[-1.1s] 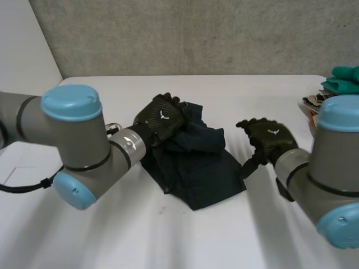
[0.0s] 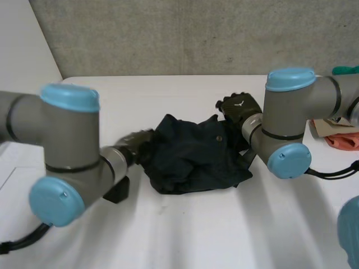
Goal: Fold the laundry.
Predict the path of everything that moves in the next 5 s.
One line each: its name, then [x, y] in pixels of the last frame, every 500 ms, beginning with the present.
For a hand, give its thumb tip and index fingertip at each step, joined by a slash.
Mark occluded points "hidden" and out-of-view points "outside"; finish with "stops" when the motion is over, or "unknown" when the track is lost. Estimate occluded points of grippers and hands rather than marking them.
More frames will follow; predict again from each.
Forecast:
dark navy shorts: [196, 155] [199, 154] [195, 154] [181, 156] [175, 149] [175, 136] [195, 171] [193, 174] [192, 154] [170, 71] [157, 106]
left robot hand: [148, 164]/[158, 142] [168, 176]/[188, 150] [170, 176]/[195, 142] [147, 155]/[168, 112] [141, 122]/[158, 83] [145, 81]/[160, 56] [149, 141]/[169, 106] [109, 190]/[123, 152] [126, 212]/[141, 175] outside outside
right robot hand: [229, 136]/[218, 108] [239, 177]/[224, 145] [241, 185]/[225, 154] [231, 143]/[217, 120] [237, 99]/[225, 79] [254, 54]/[245, 34] [235, 114]/[222, 86] [236, 165]/[211, 141] [236, 133]/[223, 112] [273, 36]/[265, 15] outside

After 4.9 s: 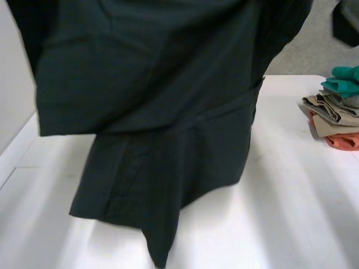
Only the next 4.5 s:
dark navy shorts: [157, 92] [155, 160] [155, 161] [165, 159] [177, 163] [187, 131] [186, 47] [188, 124] [186, 126] [185, 125]
left robot hand: outside [67, 73]/[63, 26] [105, 189]/[125, 155] [116, 175]/[131, 151] [120, 137]/[132, 121] [118, 88]/[129, 73] [101, 47]/[110, 35] [129, 163]/[143, 143] [120, 170]/[136, 152] [117, 165]/[132, 143]
right robot hand: outside [170, 83]/[153, 24] [240, 182]/[215, 149] [259, 157]/[242, 137] [282, 142]/[268, 128] [255, 111]/[244, 96] [250, 55]/[240, 40] [236, 163]/[223, 147] stops

